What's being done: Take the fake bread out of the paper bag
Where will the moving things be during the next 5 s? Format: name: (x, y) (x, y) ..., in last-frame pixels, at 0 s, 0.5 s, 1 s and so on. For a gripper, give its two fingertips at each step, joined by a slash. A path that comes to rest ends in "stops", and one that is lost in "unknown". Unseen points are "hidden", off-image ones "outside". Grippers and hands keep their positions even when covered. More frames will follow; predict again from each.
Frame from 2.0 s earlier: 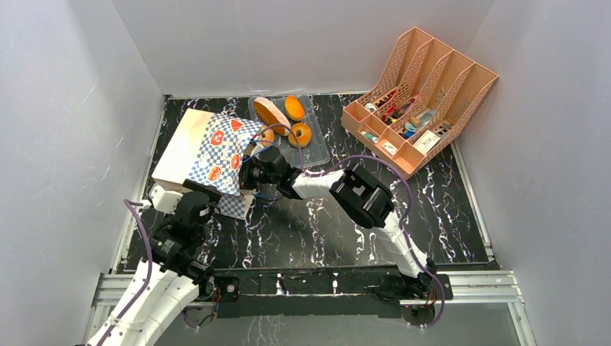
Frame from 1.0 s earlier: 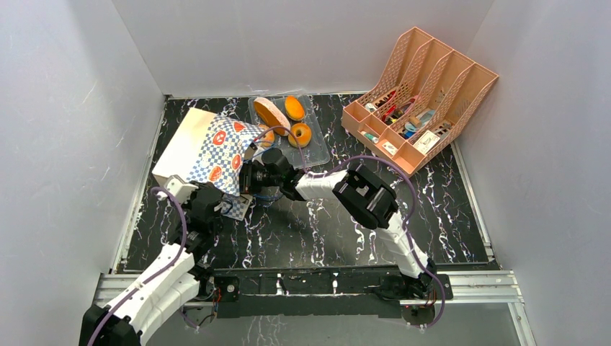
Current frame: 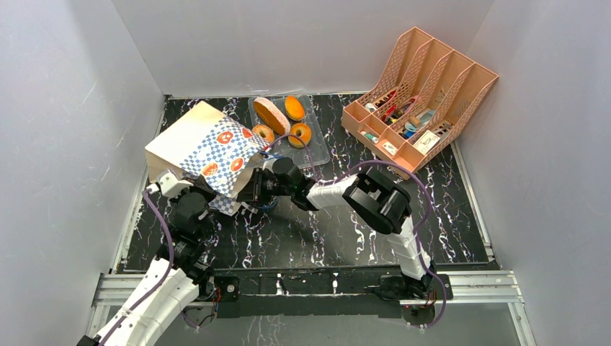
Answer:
blue checkered paper bag: (205, 156) (203, 152) (213, 154) (220, 156) (223, 161) (226, 167) stops
pink fake bread slice: (245, 204) (248, 206) (255, 204) (260, 203) (264, 205) (268, 205) (267, 206) (267, 207) (267, 209) (268, 213) (263, 213)
robot's left gripper: (200, 176)/(200, 176) (199, 165)/(199, 165) (211, 165)/(211, 165) (221, 162)/(221, 162) (218, 167)/(218, 167) (220, 172)/(220, 172) (223, 173)/(223, 173) (223, 172)/(223, 172) (222, 176)/(222, 176) (218, 178)/(218, 178) (216, 180)/(216, 180)
robot's right gripper: (236, 200)/(236, 200) (240, 204)/(241, 204) (247, 201)/(248, 201) (251, 195)/(252, 195) (260, 204)/(261, 205) (259, 200)/(260, 201) (256, 197)/(257, 198) (256, 201)/(257, 203) (262, 213)/(264, 216) (266, 215)/(266, 218) (258, 209)/(258, 212)

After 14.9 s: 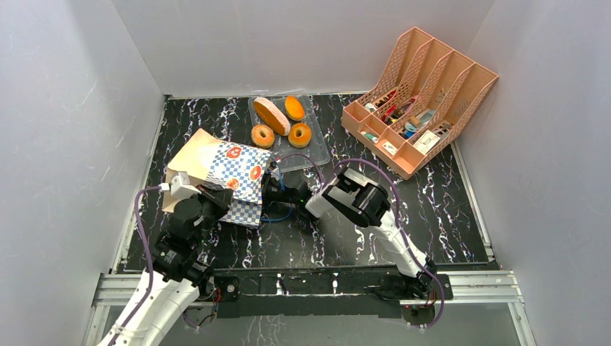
blue checkered paper bag: (218, 180) (211, 176) (208, 175) (212, 178) (213, 181) (210, 184) (207, 198) (204, 204) stops
robot's left gripper: (231, 190)/(231, 190) (205, 191)/(205, 191) (201, 192)/(201, 192) (213, 188)/(213, 188) (217, 193)/(217, 193) (206, 205)/(217, 197) (220, 193)/(238, 182) (227, 215)/(246, 206) (226, 223)/(249, 216) (231, 226)/(256, 226) (223, 220)/(244, 219)
robot's right gripper: (234, 199)/(234, 199) (252, 208)/(252, 208) (256, 207)/(256, 207) (240, 206)/(241, 207) (239, 212)/(239, 213) (239, 209)/(240, 210) (240, 212)/(240, 213) (236, 213)/(237, 213) (231, 208)/(231, 209) (231, 207)/(232, 208) (235, 210)/(236, 211)

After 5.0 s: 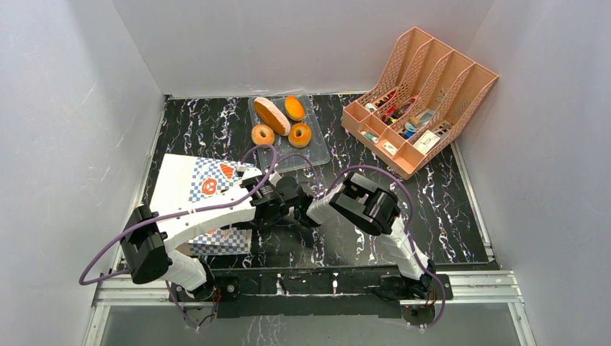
blue checkered paper bag: (200, 205) (198, 204) (198, 204) (197, 203) (193, 202) (194, 199) (208, 188) (219, 183) (229, 185) stops
pink fake bread slice: hidden hidden hidden hidden hidden hidden (253, 201) (258, 203) (268, 206) (280, 203) (279, 209)
robot's left gripper: (224, 221)/(245, 221) (220, 220)/(240, 220) (226, 216)/(249, 217) (221, 219)/(241, 218) (228, 214)/(232, 213) (230, 199)/(231, 199) (233, 186)/(233, 186) (250, 187)/(250, 187) (246, 188)/(246, 188) (246, 191)/(246, 191) (246, 193)/(246, 193)
robot's right gripper: (235, 210)/(236, 210) (236, 211)/(236, 211) (236, 211)/(237, 212) (237, 213)/(238, 213) (238, 213)/(238, 213) (238, 216)/(239, 216) (252, 210)/(253, 211) (257, 202)/(258, 202) (265, 204)/(266, 204) (276, 200)/(277, 200) (273, 209)/(274, 210)

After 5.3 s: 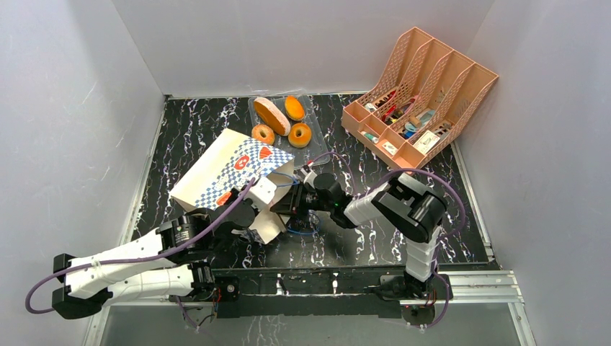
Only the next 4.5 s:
blue checkered paper bag: (233, 184) (234, 185) (234, 185) (232, 185) (232, 185) (231, 185) (226, 186) (221, 187) (217, 188) (215, 185)
robot's right gripper: (272, 210)/(273, 211) (269, 211)/(271, 213) (268, 211)/(271, 213) (267, 209)/(270, 211) (270, 211)/(273, 213) (267, 208)/(270, 210) (262, 204)/(265, 207) (254, 210)/(258, 212) (256, 215)/(257, 215) (267, 207)/(268, 208)

